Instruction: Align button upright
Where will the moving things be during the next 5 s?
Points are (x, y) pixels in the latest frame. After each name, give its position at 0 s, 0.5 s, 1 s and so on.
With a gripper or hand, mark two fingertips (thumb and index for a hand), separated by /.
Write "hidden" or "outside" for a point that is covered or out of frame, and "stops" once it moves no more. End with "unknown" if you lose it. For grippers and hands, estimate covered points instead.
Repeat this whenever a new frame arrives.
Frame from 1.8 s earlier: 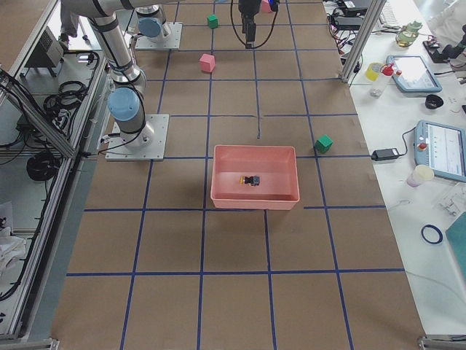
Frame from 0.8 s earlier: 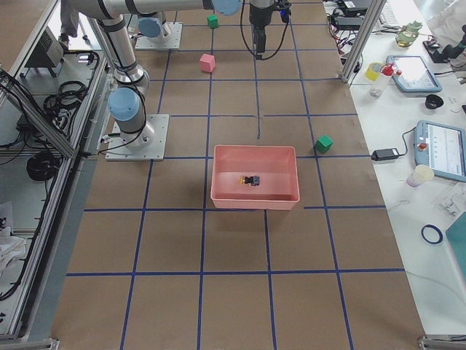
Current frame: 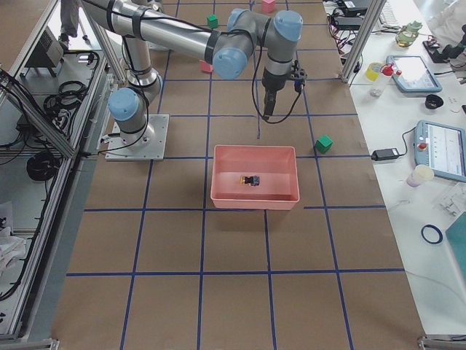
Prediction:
person's hand: outside outside outside outside outside (421, 25)/(412, 21) (418, 23)/(403, 25) stops
robot's right gripper: (267, 109)/(266, 126) (260, 149)/(260, 168) (254, 158)/(254, 177) (253, 161)/(252, 180) (256, 167)/(256, 185) (256, 169)/(255, 187) (255, 170)/(253, 188) (253, 171)/(252, 189) (254, 171)/(252, 189) (253, 173)/(252, 188) (254, 177)/(253, 185)

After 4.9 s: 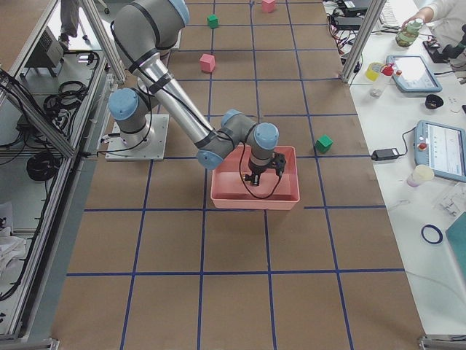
yellow-capped black push button: (251, 177) (258, 171) (265, 145) (272, 107) (277, 74) (269, 71) (261, 69) (258, 69) (256, 72) stops
person's hand: (418, 23)/(403, 25) (418, 23)/(404, 25) (419, 24)/(407, 24) (421, 24)/(410, 22) (423, 24)/(414, 20) stops
robot's right gripper: (254, 177)/(253, 185) (260, 174)/(259, 183) (274, 147)/(274, 156) (283, 98)/(285, 106) (279, 72)/(280, 79) (268, 65)/(269, 71) (261, 66)/(262, 71) (260, 70)/(261, 75) stops

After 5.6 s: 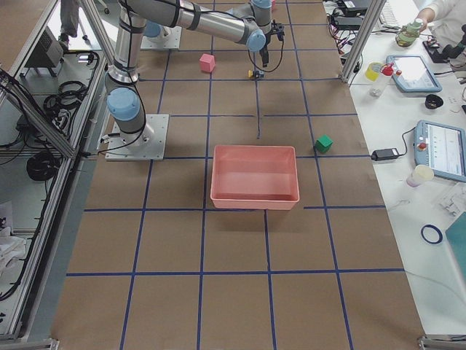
robot's left gripper: outside outside outside outside (245, 15)/(250, 24) (241, 33)/(245, 42) (241, 39)/(246, 47) (248, 47)/(251, 55) (250, 59)/(250, 68) (251, 66)/(251, 75) (251, 71)/(251, 77)
robot's right gripper: (261, 56)/(264, 68) (258, 45)/(260, 59) (247, 34)/(248, 48) (249, 34)/(249, 49) (251, 36)/(251, 51) (253, 41)/(253, 56) (252, 29)/(255, 43) stops

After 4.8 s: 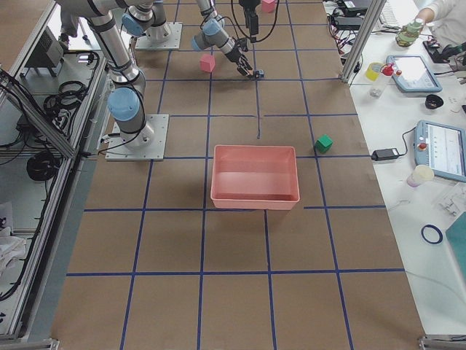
yellow-capped black push button: (256, 74) (258, 70) (261, 66) (261, 63) (260, 61) (259, 62) (260, 70) stops
robot's left gripper: (251, 69)/(251, 77) (252, 72)/(252, 76) (257, 65)/(257, 69) (256, 60)/(258, 63) (254, 54)/(258, 57) (256, 60)/(263, 61) (255, 67)/(262, 68) (255, 68)/(261, 69) (255, 68)/(262, 69) (256, 57)/(271, 59) (269, 34)/(285, 33)

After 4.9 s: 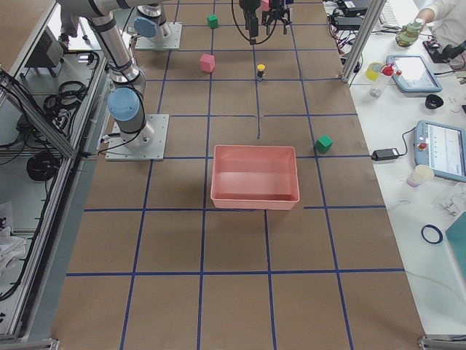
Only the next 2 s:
robot's left gripper: (268, 37)/(284, 36) (271, 17)/(283, 19) outside/(270, 4) outside outside

